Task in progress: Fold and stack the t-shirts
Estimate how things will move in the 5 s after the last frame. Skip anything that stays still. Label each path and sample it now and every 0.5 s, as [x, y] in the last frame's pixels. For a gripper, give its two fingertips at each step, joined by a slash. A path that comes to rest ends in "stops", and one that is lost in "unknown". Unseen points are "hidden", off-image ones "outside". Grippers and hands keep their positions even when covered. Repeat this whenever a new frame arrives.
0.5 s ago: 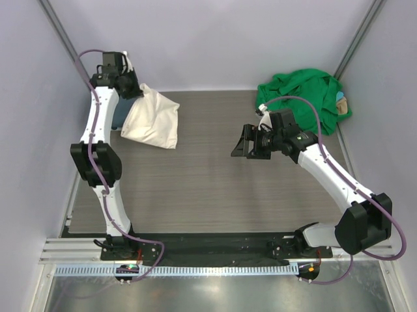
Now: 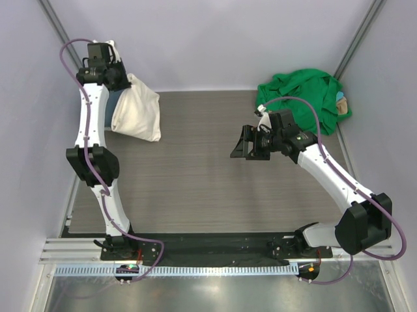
folded cream t-shirt: [137, 111] [133, 104] [129, 98] [122, 90] [119, 100] [117, 100] [115, 105] stops
robot's left gripper: [129, 86]/[130, 86] [124, 82]/[124, 82] [120, 71]/[121, 71] [112, 64]/[113, 64] [108, 75]/[109, 75] [95, 77]/[96, 76] [77, 94]/[95, 84] [84, 86]/[105, 73] [105, 150]/[125, 136] [116, 172]/[135, 160] [122, 172]/[141, 160]
robot's right gripper: [231, 156]/[246, 158] [230, 157]/[245, 159] [230, 158]/[244, 160] [228, 159]/[243, 161] [226, 163]/[241, 164] [226, 168]/[240, 170] [223, 170]/[238, 172] [223, 166]/[238, 167] [215, 173]/[230, 173] [223, 175]/[240, 177] [218, 175]/[235, 178]

